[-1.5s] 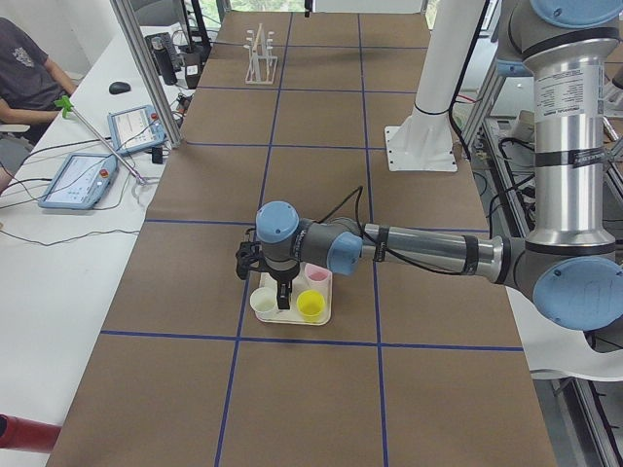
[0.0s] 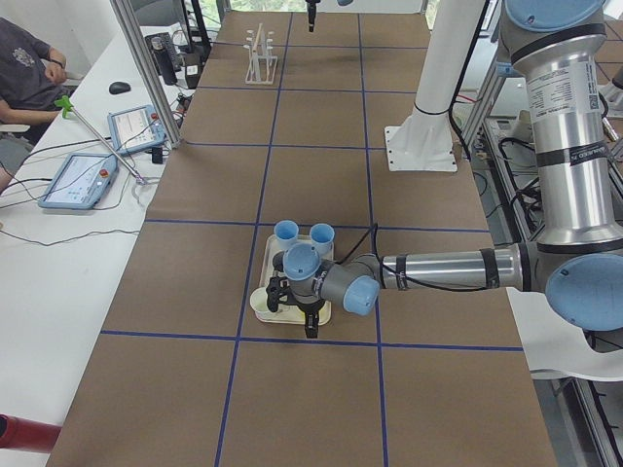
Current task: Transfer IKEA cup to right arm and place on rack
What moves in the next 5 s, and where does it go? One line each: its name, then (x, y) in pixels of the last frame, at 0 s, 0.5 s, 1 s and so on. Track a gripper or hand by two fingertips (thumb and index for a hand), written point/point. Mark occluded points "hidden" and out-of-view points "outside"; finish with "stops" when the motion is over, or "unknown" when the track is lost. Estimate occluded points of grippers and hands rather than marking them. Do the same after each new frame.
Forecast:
yellow cup: (311, 306) (310, 306) (310, 305) (297, 273) (280, 204) (283, 132) (285, 102) (286, 80) (287, 72) (294, 67) (305, 63)
hand on the right: (47, 73)/(53, 82) (29, 45)/(32, 49) (12, 17)/(11, 17) (7, 7)/(2, 2) (12, 12)/(5, 5) outside outside outside outside outside outside
robot's left gripper: (314, 332)/(315, 302) (315, 323)/(316, 310) (315, 317)/(315, 316) (296, 292)/(296, 291) (277, 203)/(277, 203) (291, 135)/(290, 135) (298, 105)/(298, 104) (297, 90)/(296, 90) (295, 77)/(294, 77) (306, 67)/(306, 67) (318, 64)/(317, 64)
robot's right gripper: (312, 35)/(313, 29) (312, 35)/(313, 29) (309, 35)/(309, 29) (297, 48)/(298, 41) (291, 63)/(294, 58) (293, 79)/(297, 79) (301, 77)/(305, 85) (316, 59)/(318, 78) (320, 51)/(320, 72) (322, 48)/(322, 71) (324, 46)/(324, 69)

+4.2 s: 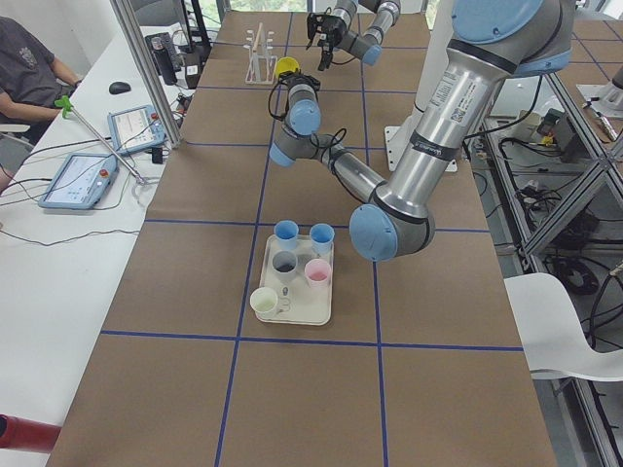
yellow cup: (287, 69) (298, 66) (309, 62) (312, 60) (315, 57) (316, 57) (317, 56) (317, 56) (318, 56) (317, 59) (314, 63)
robot's left gripper: (298, 72)/(297, 72) (312, 65)/(311, 65) (321, 64)/(320, 64) (326, 59)/(325, 59) (328, 59)/(327, 59) (329, 57)/(328, 57) (329, 57)/(328, 57) (330, 56)/(329, 56) (331, 57)/(329, 57) (339, 60)/(323, 59) (344, 82)/(318, 74)

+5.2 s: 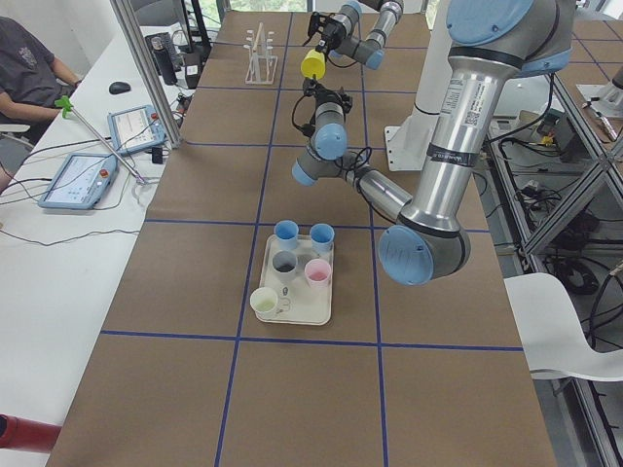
yellow cup: (313, 64) (291, 66) (280, 57) (276, 41) (274, 32) (274, 36) (274, 39) (273, 41) (272, 46) (271, 51) (269, 54)
robot's left gripper: (340, 89)/(315, 77) (321, 101)/(299, 83) (302, 121)/(288, 95) (272, 159)/(264, 130) (257, 187)/(254, 158) (257, 191)/(254, 161) (260, 192)/(257, 163) (262, 194)/(258, 165) (262, 195)/(258, 166) (262, 209)/(260, 180) (264, 251)/(266, 223)
robot's right gripper: (318, 54)/(315, 69) (296, 64)/(292, 70) (276, 55)/(274, 53) (274, 36)/(272, 31) (278, 30)/(277, 24) (278, 37)/(277, 30) (276, 39)/(275, 33) (275, 40)/(274, 34) (274, 45)/(273, 38) stops

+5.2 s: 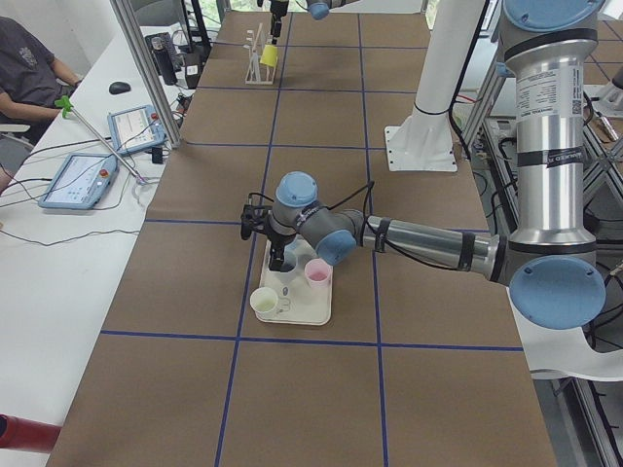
robot's left gripper: (272, 266)/(274, 238) (299, 298)/(300, 269) (310, 299)/(311, 272) (319, 297)/(321, 272) (322, 293)/(323, 281) (329, 281)/(329, 279) (317, 263)/(317, 262) (308, 208)/(307, 207) (305, 133)/(305, 132) (318, 99)/(317, 98) (320, 73)/(320, 72)
robot's right gripper: (275, 47)/(274, 38) (275, 47)/(274, 38) (276, 46)/(274, 38) (279, 46)/(277, 38) (280, 45)/(278, 38) (280, 45)/(278, 37) (279, 44)/(277, 37) (281, 46)/(281, 41) (290, 50)/(291, 52) (300, 45)/(302, 55) (307, 37)/(307, 51)

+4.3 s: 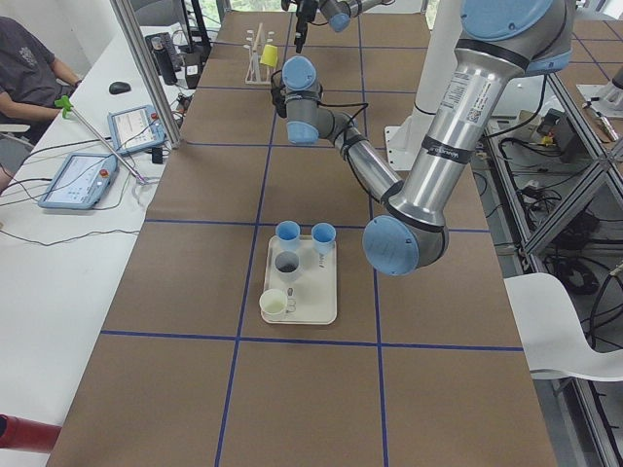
pink cup: hidden hidden hidden (314, 54) (322, 47) (324, 45) (325, 45) (326, 44) (327, 44) (324, 43) (320, 42)
robot's left gripper: (315, 107)/(314, 106) (319, 80)/(319, 79) (318, 69)/(317, 68) (321, 63)/(321, 62) (329, 55)/(328, 54) (333, 52)/(333, 51) (334, 53)/(333, 52) (335, 52)/(334, 52) (336, 52)/(335, 52) (337, 54)/(333, 51) (338, 66)/(322, 53)
robot's right gripper: (298, 48)/(299, 55) (306, 40)/(306, 52) (311, 31)/(311, 50) (316, 31)/(317, 53) (319, 31)/(320, 55) stops

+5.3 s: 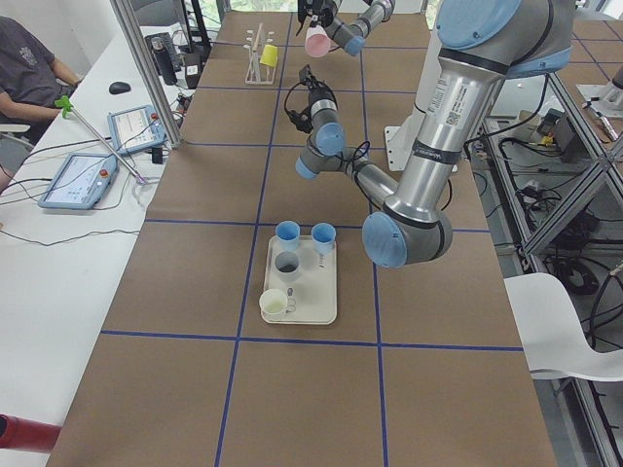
pink cup: (317, 42) (299, 33) (280, 23) (271, 20) (273, 24) (275, 28) (274, 31) (272, 32) (272, 34) (272, 38) (272, 43)
robot's left gripper: (321, 83)/(307, 68) (292, 120)/(278, 96) (259, 147)/(246, 120) (241, 174)/(231, 145) (241, 180)/(230, 150) (242, 179)/(232, 150) (245, 181)/(235, 152) stops
robot's right gripper: (312, 30)/(312, 48) (275, 32)/(276, 44) (267, 20)/(267, 24) (273, 12)/(273, 11) (277, 14)/(276, 10) (276, 24)/(275, 19) (274, 32)/(273, 26) (271, 32)/(271, 27) (271, 34)/(270, 28) (270, 35)/(269, 30) (269, 39)/(268, 33)

